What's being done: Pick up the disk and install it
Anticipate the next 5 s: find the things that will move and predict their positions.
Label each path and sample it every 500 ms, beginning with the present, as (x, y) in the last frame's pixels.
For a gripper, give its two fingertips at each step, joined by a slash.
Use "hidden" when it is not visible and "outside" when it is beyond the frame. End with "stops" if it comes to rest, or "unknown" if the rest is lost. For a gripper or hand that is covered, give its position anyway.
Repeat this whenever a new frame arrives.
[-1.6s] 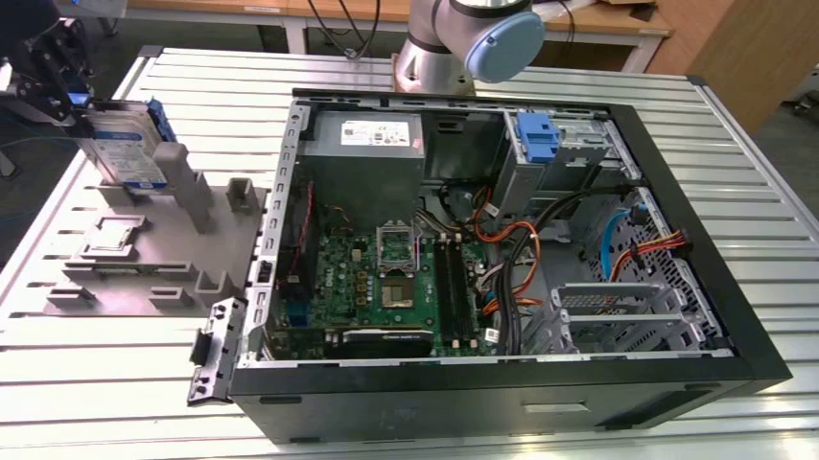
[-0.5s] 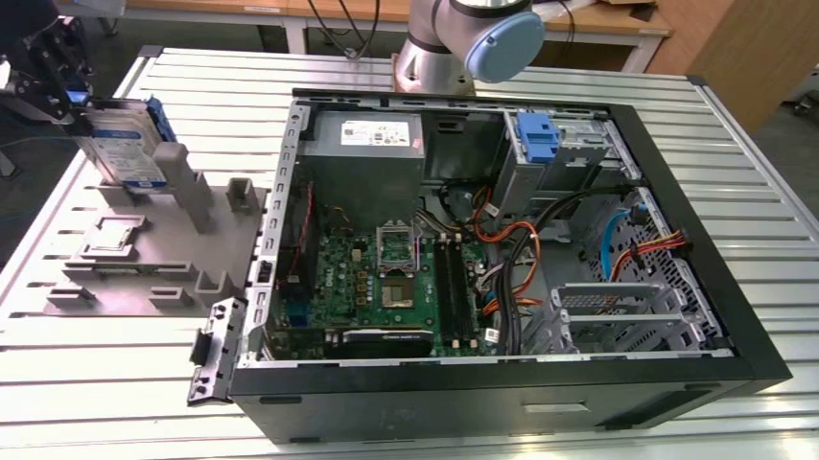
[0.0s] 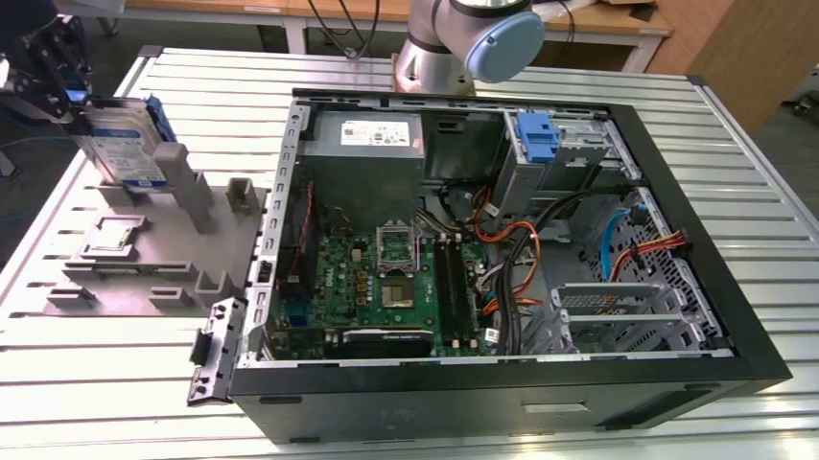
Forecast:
hard disk in blue caddy: (127, 143) (127, 142) (126, 141) (125, 141) (123, 137) (121, 133) (119, 129) (118, 126) stops
gripper: (93, 122)/(83, 137) (92, 121)/(82, 136) (91, 120)/(82, 135) (91, 118)/(81, 134) (90, 118)/(80, 133) (80, 104)/(70, 119) (80, 103)/(69, 119) (79, 102)/(69, 118) stops

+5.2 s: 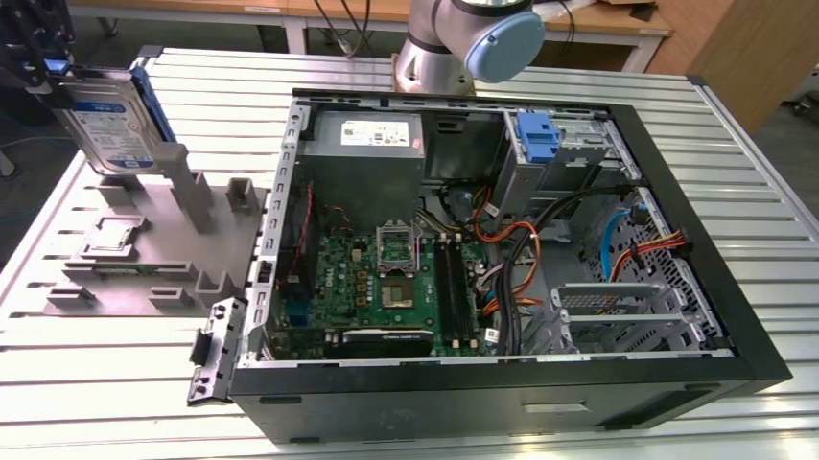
hard disk in blue caddy: (115, 120) (113, 117) (112, 115) (111, 112) (109, 109) (108, 106) (107, 105) (106, 103) (105, 100) stops
gripper: (75, 96)/(64, 111) (73, 92)/(62, 108) (71, 89)/(60, 105) (69, 86)/(58, 102) (67, 83)/(56, 99) (65, 80)/(54, 96) (64, 78)/(52, 93) (62, 75)/(50, 91) stops

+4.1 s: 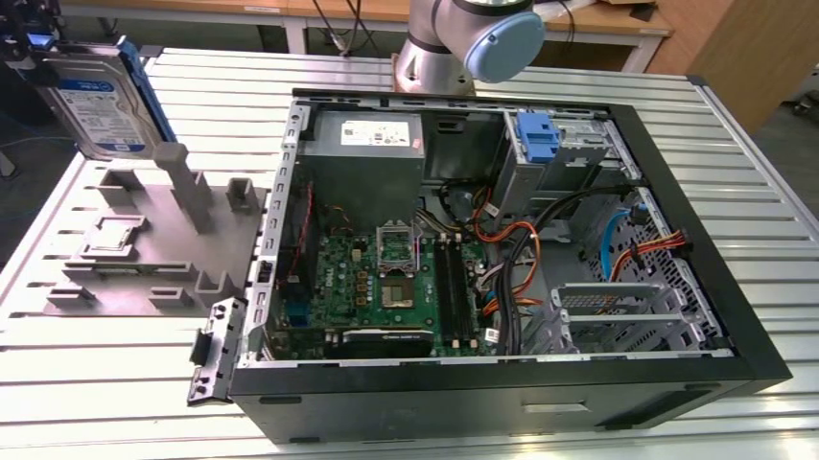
hard disk in blue caddy: (105, 100) (104, 98) (103, 96) (101, 94) (101, 92) (100, 89) (99, 89) stops
gripper: (61, 74)/(49, 90) (60, 73)/(48, 88) (58, 70)/(46, 85) (57, 67)/(44, 82) (55, 64)/(43, 80) (54, 62)/(41, 78) (52, 60)/(40, 76) stops

